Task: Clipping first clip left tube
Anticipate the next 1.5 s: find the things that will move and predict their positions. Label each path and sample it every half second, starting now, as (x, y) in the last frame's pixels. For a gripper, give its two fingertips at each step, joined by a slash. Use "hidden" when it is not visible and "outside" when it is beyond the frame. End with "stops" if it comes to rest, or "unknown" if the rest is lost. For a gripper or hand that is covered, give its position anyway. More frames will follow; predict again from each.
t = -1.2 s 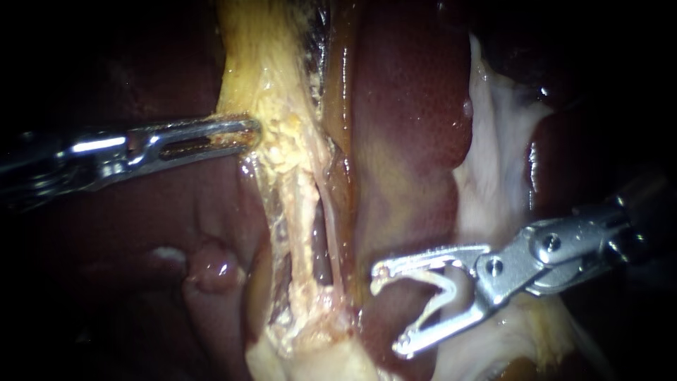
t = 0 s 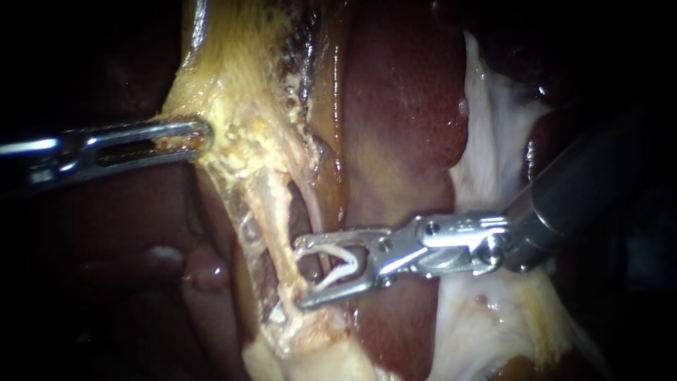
white surgical clip: (326, 268) (310, 277) (293, 298) (275, 310)
right gripper: (298, 242)/(299, 305) (278, 255)/(285, 315) (259, 280)/(270, 339) (241, 298)/(253, 345)

